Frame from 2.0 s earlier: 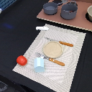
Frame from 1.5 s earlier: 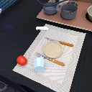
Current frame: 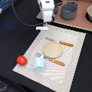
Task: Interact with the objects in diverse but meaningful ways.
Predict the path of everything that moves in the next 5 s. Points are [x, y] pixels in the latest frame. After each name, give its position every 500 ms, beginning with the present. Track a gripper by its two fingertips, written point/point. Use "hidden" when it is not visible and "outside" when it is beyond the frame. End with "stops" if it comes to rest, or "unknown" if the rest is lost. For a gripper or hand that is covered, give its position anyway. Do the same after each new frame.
white toy fish: [42, 28] [42, 28] [42, 28] [42, 29] [43, 28] [45, 25] [47, 26] [49, 31] hidden hidden hidden
gripper: [43, 21]/[42, 18] [43, 24]/[43, 22] [43, 27]/[43, 24] [43, 29]/[43, 27] [43, 30]/[43, 27] [46, 24]/[45, 22] [48, 25]/[48, 22] [50, 32]/[50, 29] [50, 41]/[50, 38] [50, 47]/[50, 43] [53, 49]/[54, 45]

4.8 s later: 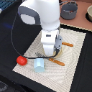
gripper: [51, 48]/[52, 44] [55, 50]/[56, 47] [54, 49]/[55, 46] [54, 43]/[55, 40] [50, 36]/[52, 33] [41, 39]/[43, 35] [31, 43]/[34, 39] [24, 46]/[28, 43] [20, 51]/[24, 48] [20, 56]/[23, 52] [20, 59]/[23, 56]

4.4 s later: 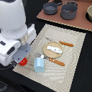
red tomato: [22, 61] [22, 61] [22, 61] [22, 61] [28, 57] [35, 42] [44, 27] [51, 13] [57, 4] hidden hidden
gripper: [20, 55]/[23, 51] [20, 59]/[23, 55] [18, 62]/[22, 58] [18, 63]/[21, 59] [24, 58]/[28, 54] [31, 43]/[34, 40] [39, 29]/[41, 26] [47, 15]/[49, 12] [55, 1]/outside outside outside

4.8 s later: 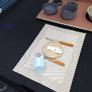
red tomato: hidden hidden hidden hidden hidden [69, 1] [70, 2] [71, 5] [72, 10] stops
gripper: outside outside outside outside outside [68, 0]/outside [68, 3]/[68, 0] [69, 3]/[68, 1] [70, 1]/outside outside outside

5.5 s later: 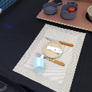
gripper: outside outside outside [67, 1]/outside [65, 5]/[68, 3] [61, 9]/[63, 8] [55, 13]/[58, 12] [52, 14]/[55, 12] [49, 10]/[51, 9] [49, 7]/[51, 5] [52, 4]/[54, 2]

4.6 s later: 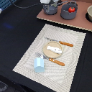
gripper: [50, 7]/[52, 5] [52, 3]/[55, 1] [54, 1]/outside [57, 1]/outside [59, 2]/[62, 1] [58, 4]/[62, 3] [57, 4]/[61, 3] [57, 5]/[61, 4] [58, 6]/[62, 6] [58, 9]/[61, 8] [57, 11]/[61, 10]

